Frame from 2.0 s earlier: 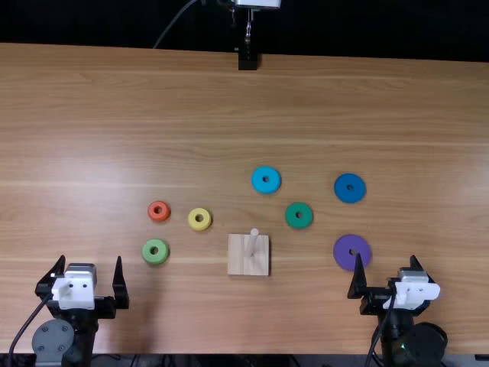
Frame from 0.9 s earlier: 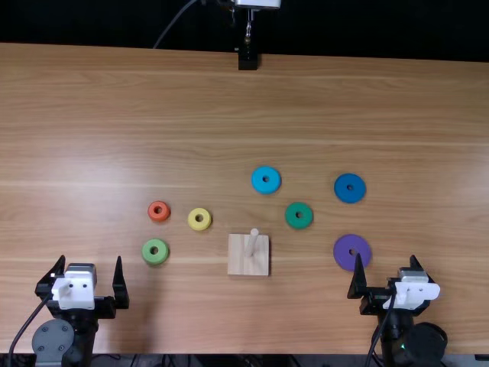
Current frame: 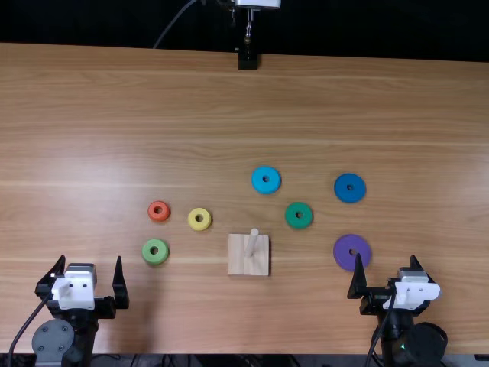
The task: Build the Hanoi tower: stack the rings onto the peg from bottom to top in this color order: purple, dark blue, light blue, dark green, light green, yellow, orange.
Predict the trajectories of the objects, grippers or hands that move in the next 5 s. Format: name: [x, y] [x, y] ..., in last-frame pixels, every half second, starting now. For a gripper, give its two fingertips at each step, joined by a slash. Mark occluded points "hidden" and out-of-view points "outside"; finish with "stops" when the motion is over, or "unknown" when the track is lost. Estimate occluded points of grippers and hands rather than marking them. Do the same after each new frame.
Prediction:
purple ring: [352, 252] [352, 252] [352, 252] [352, 252] [352, 252] [352, 252] [352, 252] [353, 251] [353, 249] [354, 246] [342, 243]
robot's right gripper: [359, 255]/[410, 255] [371, 226]/[427, 227] [345, 240]/[395, 234] [332, 246]/[378, 247] [328, 253]/[373, 256] [325, 249]/[369, 252] [330, 246]/[373, 250] [331, 249]/[374, 253] [333, 249]/[371, 253] [333, 240]/[369, 244] [328, 237]/[367, 236]

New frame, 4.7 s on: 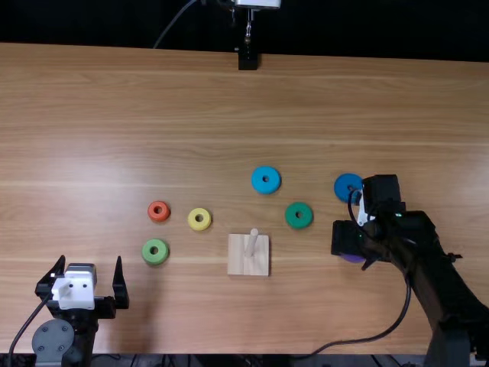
purple ring: [355, 245] [331, 242] [308, 240] [289, 238] [273, 235] [258, 232] [252, 241] [249, 252] stops
robot's right gripper: [334, 241]/[370, 244] [315, 238]/[354, 230] [292, 251]/[331, 230] [264, 244]/[300, 217] [246, 250]/[280, 220] [236, 247]/[269, 218] [236, 247]/[269, 218] [232, 250]/[269, 217] [216, 229]/[255, 195] [269, 188]/[316, 173] [298, 179]/[343, 175]

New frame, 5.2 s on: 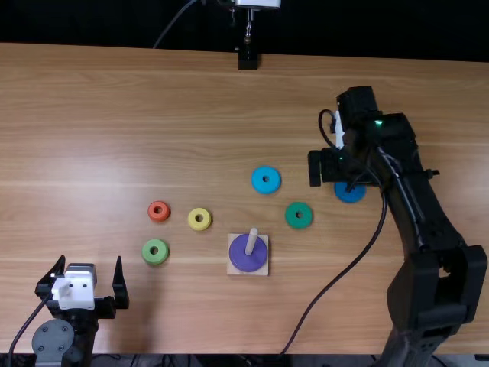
dark blue ring: [350, 188] [350, 188] [350, 188] [350, 188] [350, 188] [351, 188] [350, 187] [329, 190] [293, 207] [279, 216] hidden
robot's right gripper: [313, 176]/[358, 174] [328, 178]/[372, 180] [331, 186]/[374, 189] [330, 189]/[372, 192] [328, 184]/[369, 187] [333, 185]/[363, 188] [335, 179]/[366, 181] [310, 193]/[343, 188] [272, 212]/[305, 196] [254, 227]/[285, 203] [244, 237]/[274, 211]

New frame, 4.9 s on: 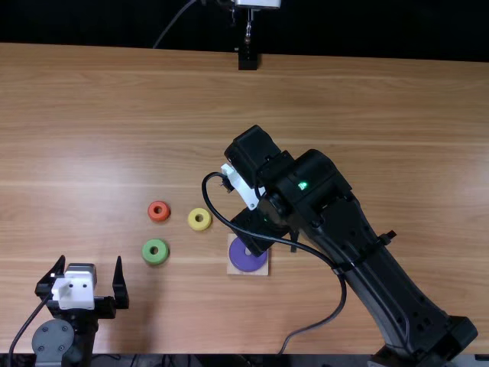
dark blue ring: hidden hidden hidden hidden hidden hidden [254, 237] [253, 247] [251, 255] stops
robot's right gripper: [245, 237]/[275, 210] [244, 237]/[273, 211] [246, 242]/[275, 216] [244, 243]/[274, 217] [235, 244]/[264, 219] [234, 244]/[263, 219] [236, 248]/[265, 223] [235, 253]/[268, 224] [211, 216]/[252, 188] [221, 180]/[265, 166] [239, 177]/[282, 167]

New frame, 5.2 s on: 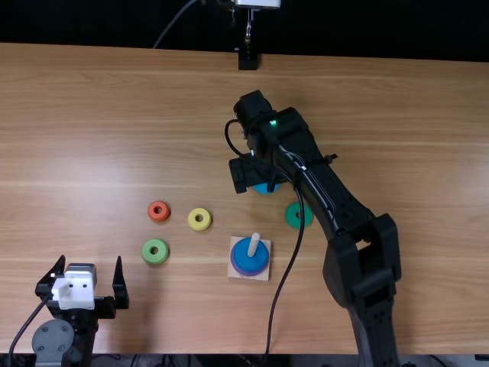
robot's right gripper: [240, 183]/[282, 172] [240, 181]/[281, 170] [248, 180]/[289, 171] [248, 181]/[289, 173] [250, 182]/[286, 175] [254, 182]/[282, 176] [261, 175]/[291, 169] [245, 186]/[277, 174] [246, 212]/[279, 196] [242, 226]/[275, 209] [244, 245]/[275, 225]

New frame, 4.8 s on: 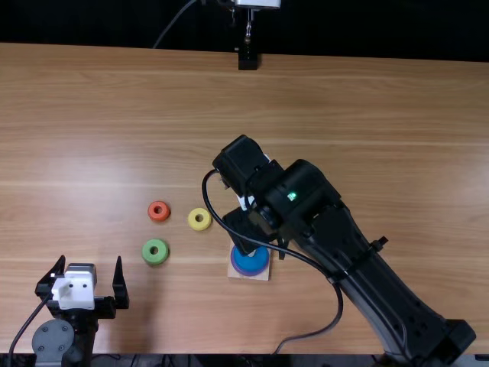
robot's right gripper: [237, 235]/[269, 216] [245, 248]/[277, 228] [244, 248]/[275, 228] [240, 243]/[271, 223] [236, 248]/[266, 228] [236, 249]/[267, 228] [236, 249]/[267, 228] [237, 249]/[267, 229] [238, 249]/[269, 228] stops

